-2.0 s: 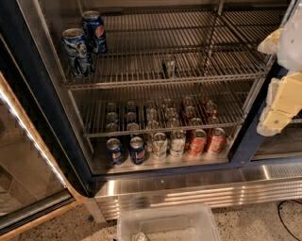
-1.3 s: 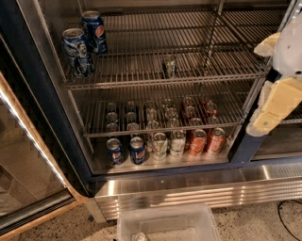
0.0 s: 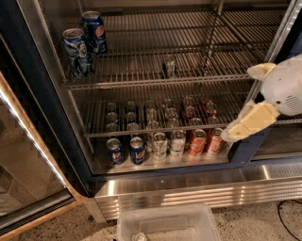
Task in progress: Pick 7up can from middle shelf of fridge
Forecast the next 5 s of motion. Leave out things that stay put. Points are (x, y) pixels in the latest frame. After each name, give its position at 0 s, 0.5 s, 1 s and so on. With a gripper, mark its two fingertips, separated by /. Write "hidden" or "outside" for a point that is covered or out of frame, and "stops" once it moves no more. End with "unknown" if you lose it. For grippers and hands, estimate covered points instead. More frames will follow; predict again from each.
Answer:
robot gripper: (223, 137)/(248, 71) (203, 134)/(234, 84) (193, 123)/(227, 88) (183, 121)/(219, 89) (173, 118)/(211, 90) (166, 117)/(205, 91) (164, 116)/(204, 90) (165, 104)/(205, 82) (165, 93)/(206, 73) (164, 85)/(206, 67) (160, 84)/(202, 65)

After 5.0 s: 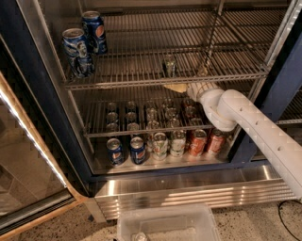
robot gripper: (160, 84)/(202, 65) (156, 75)/(196, 58) (152, 72)/(193, 55) (149, 70)/(190, 54) (148, 71)/(189, 54) (146, 71)/(187, 54) (145, 71)/(186, 54) (150, 69)/(184, 55) (155, 66)/(179, 58) (159, 65)/(176, 60) (160, 67)/(176, 63)

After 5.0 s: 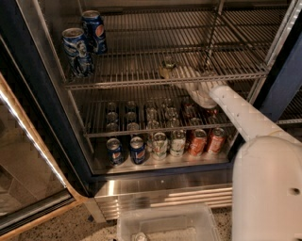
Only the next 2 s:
green 7up can: (168, 69) (167, 75) (166, 83) (164, 91) (162, 99)
robot gripper: (160, 67)/(176, 63) (159, 72)/(175, 68) (157, 79)/(175, 74) (154, 86)/(174, 81) (151, 93)/(173, 88)

